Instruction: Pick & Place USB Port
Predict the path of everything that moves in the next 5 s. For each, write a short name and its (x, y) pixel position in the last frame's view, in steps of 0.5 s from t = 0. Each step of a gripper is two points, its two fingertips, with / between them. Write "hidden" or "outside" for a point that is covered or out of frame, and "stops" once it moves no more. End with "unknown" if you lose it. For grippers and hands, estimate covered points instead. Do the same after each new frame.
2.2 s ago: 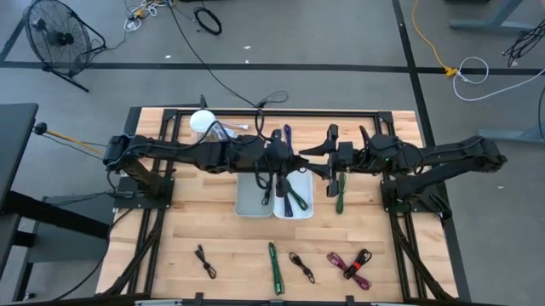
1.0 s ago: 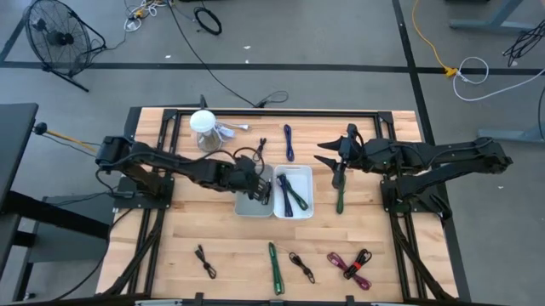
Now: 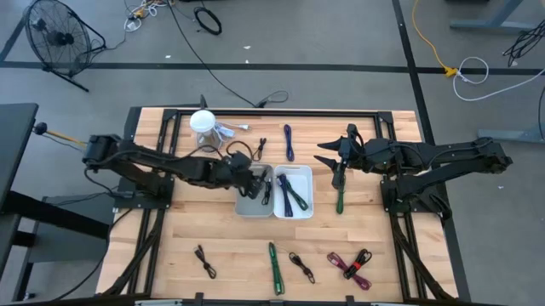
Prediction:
black coiled cable: (205, 262) (205, 262) (205, 262) (205, 262) (205, 262) (205, 262) (209, 260) (228, 251) (243, 222) (254, 180) (258, 171)
robot's left gripper: (254, 172)/(259, 177) (240, 205)/(242, 211) (220, 251)/(220, 258) (203, 264)/(201, 271) (206, 259)/(201, 266) (207, 261)/(203, 268) (209, 261)/(205, 267) (220, 260)/(220, 260) (246, 220)/(246, 220) (253, 183)/(253, 183) (255, 171)/(255, 171)

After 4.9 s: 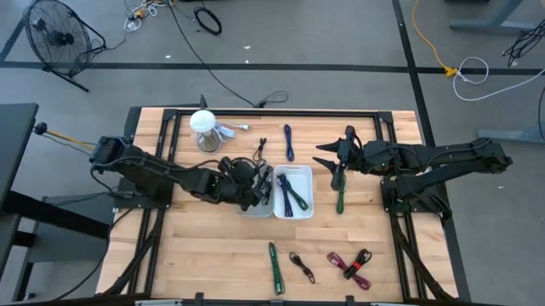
robot's right gripper: (313, 158)/(316, 148) (313, 158)/(316, 148) (313, 157)/(316, 147) (313, 157)/(316, 147) (313, 158)/(316, 148) (328, 161)/(334, 154) (335, 186)/(340, 181) (340, 193)/(345, 189) (338, 195)/(344, 192) (337, 195)/(343, 192) (342, 194)/(342, 193)

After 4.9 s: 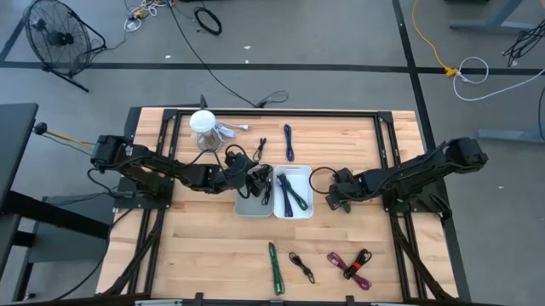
green coiled cable: (341, 193) (331, 178) (307, 178) (296, 183) (296, 184) (293, 190) (291, 194) stops
robot's right gripper: (341, 195)/(343, 193) (336, 184)/(337, 184) (304, 180)/(305, 180) (292, 191)/(292, 190) (294, 190)/(294, 189) (294, 190)/(296, 187) (293, 191)/(296, 188) (298, 218)/(299, 213) (327, 259)/(327, 255) (360, 263)/(360, 258) (361, 263)/(360, 260)

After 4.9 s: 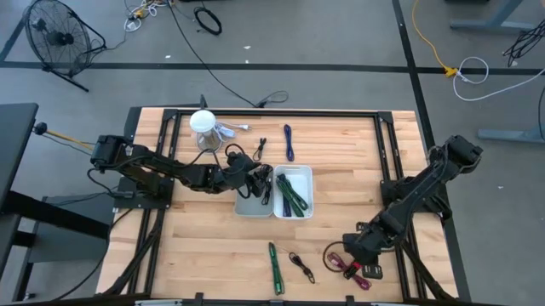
black cable with red tie: (358, 263) (357, 263) (357, 263) hidden hidden (336, 217) (317, 185) (298, 175) (289, 168) (284, 163) (278, 158)
robot's left gripper: (262, 164)/(267, 170) (262, 164)/(267, 170) (264, 165)/(268, 170) (264, 164)/(269, 170) (264, 164)/(269, 170) (273, 166)/(276, 173) (282, 174)/(283, 183) (282, 175)/(281, 184) (282, 171)/(282, 180) (282, 174)/(282, 175) (280, 163)/(280, 163)
robot's right gripper: (362, 264)/(361, 260) (358, 268)/(357, 261) (356, 278)/(353, 263) (356, 271)/(355, 265) (354, 264)/(354, 262) (327, 218)/(327, 215) (309, 181)/(310, 179) (290, 175)/(290, 173) (278, 173)/(278, 170) (275, 173)/(275, 171) (276, 168)/(278, 155)

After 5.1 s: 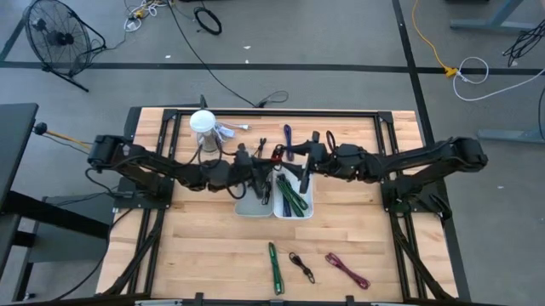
black cable with red tie: (277, 157) (260, 161) (253, 179) (251, 191) (253, 199) stops
robot's left gripper: (277, 160)/(277, 161) (262, 169)/(262, 170) (250, 190)/(250, 190) (247, 192)/(250, 194) (246, 176)/(250, 179) (251, 154)/(254, 156) (253, 133)/(256, 135) (261, 147)/(264, 149) (259, 146)/(263, 148) (256, 147)/(263, 152) (257, 152)/(263, 155)
robot's right gripper: (279, 163)/(282, 150) (294, 152)/(299, 141) (298, 150)/(303, 140) (298, 150)/(303, 140) (298, 152)/(303, 141) (298, 152)/(303, 142) (298, 152)/(302, 141) (297, 156)/(301, 145) stops

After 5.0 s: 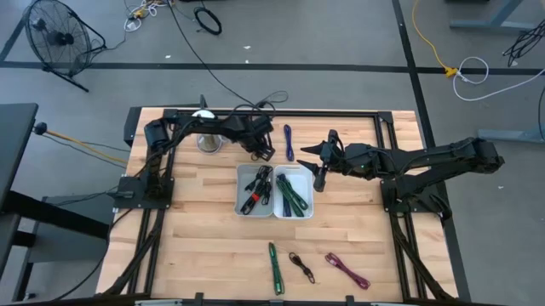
small black coiled cable: (258, 149) (259, 146) (254, 143) (251, 163) (242, 180) (243, 185) (247, 186) (248, 186) (248, 186) hidden hidden
robot's left gripper: (257, 152)/(263, 155) (259, 151)/(259, 152) (256, 142)/(256, 142) (246, 164)/(246, 164) (238, 185)/(238, 185) (246, 191)/(246, 191) (246, 189)/(249, 191) (245, 185)/(249, 188) (252, 176)/(255, 179) (267, 169)/(269, 174) (266, 170)/(269, 174)
robot's right gripper: (297, 160)/(301, 150) (297, 160)/(301, 150) (298, 159)/(302, 148) (299, 158)/(303, 147) (299, 158)/(303, 148) (299, 158)/(303, 147) (299, 158)/(303, 147) (299, 157)/(303, 147) (299, 135)/(304, 127) (285, 134)/(291, 128) (288, 142)/(295, 137)

